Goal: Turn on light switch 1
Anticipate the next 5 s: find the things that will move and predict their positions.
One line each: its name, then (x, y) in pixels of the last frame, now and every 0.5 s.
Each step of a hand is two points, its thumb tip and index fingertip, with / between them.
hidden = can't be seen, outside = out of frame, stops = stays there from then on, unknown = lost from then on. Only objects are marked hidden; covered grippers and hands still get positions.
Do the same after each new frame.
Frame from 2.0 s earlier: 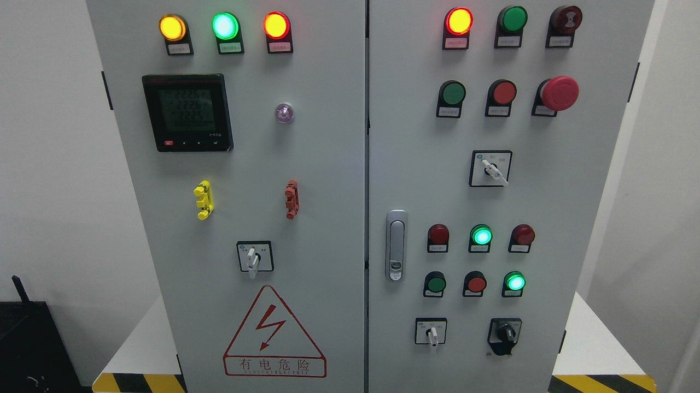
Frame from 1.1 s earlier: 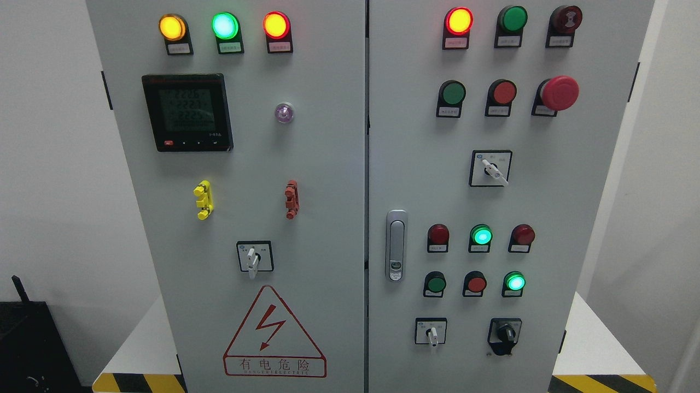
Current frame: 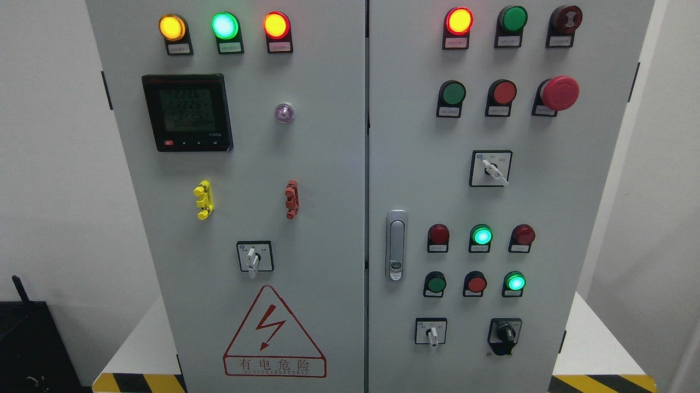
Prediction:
grey robot hand: outside outside outside (264, 342)/(247, 333) (273, 324)/(253, 317) (275, 310)/(254, 305) (270, 298)/(251, 296) (263, 290)/(246, 289) (257, 284)/(241, 283) (256, 277)/(239, 278) (256, 272)/(241, 275)

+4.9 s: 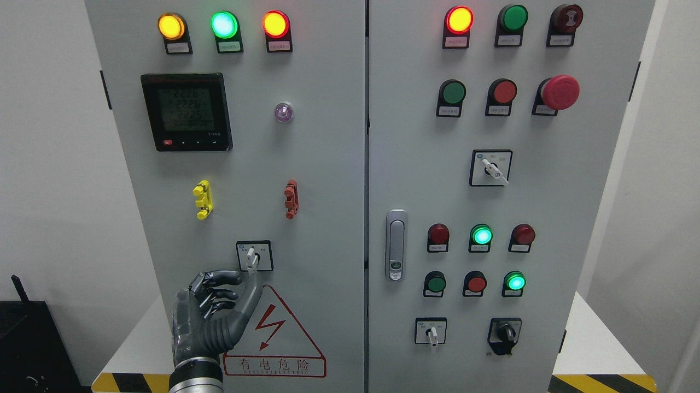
grey robot hand: (256, 273)/(241, 275) (258, 269)/(244, 273) (260, 267)/(246, 271) (261, 266)/(247, 271) (262, 264)/(247, 270) (261, 262)/(246, 268) stops

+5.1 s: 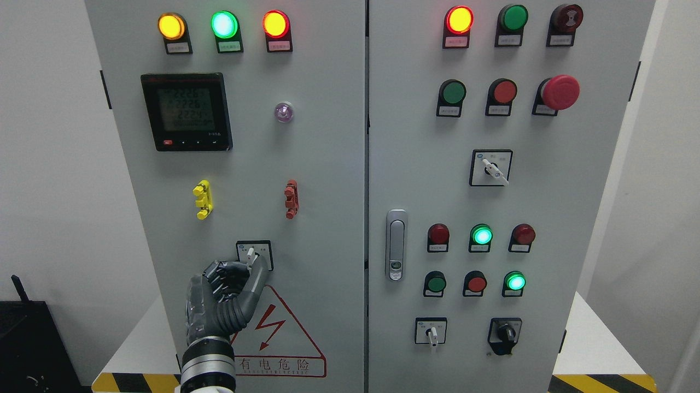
grey robot hand: (261, 258)/(247, 266) (261, 258)/(247, 266) (259, 258)/(247, 266) (258, 258)/(247, 266) (258, 257)/(247, 266) (257, 256)/(245, 266) (255, 255)/(243, 266) (257, 252)/(244, 266) (262, 250)/(245, 267) (263, 258)/(249, 275) (258, 282)/(244, 296)

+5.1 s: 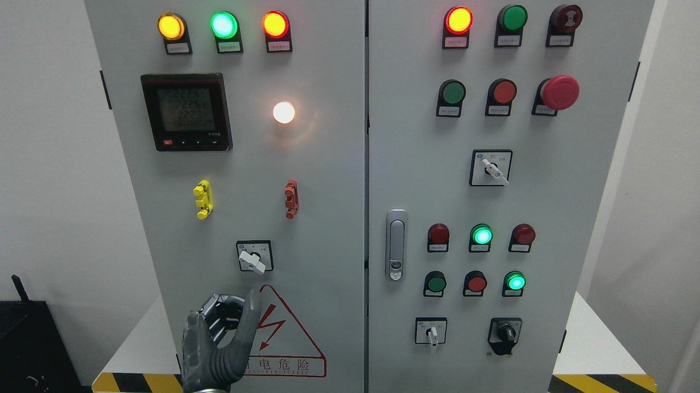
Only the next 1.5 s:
robot's left hand: (255, 305) outside outside outside

